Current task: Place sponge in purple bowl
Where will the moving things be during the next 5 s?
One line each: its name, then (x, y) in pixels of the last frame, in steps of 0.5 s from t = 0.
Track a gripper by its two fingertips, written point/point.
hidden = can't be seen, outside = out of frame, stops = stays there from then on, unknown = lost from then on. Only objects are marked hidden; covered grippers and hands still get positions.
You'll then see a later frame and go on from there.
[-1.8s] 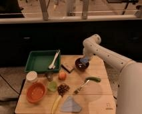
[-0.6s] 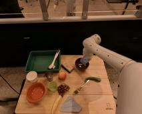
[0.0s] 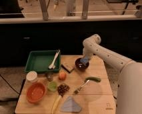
blue sponge: (85, 60) (85, 60) (85, 60) (85, 60) (85, 60) (85, 60) (84, 60) (83, 62) (82, 66) stops
robot's right gripper: (86, 58)/(85, 57) (86, 58)/(85, 57) (87, 58)/(85, 57) (87, 58)/(85, 57) (87, 58)/(85, 57) (89, 59)/(83, 56) (92, 60)/(80, 55) (92, 60)/(80, 55) stops

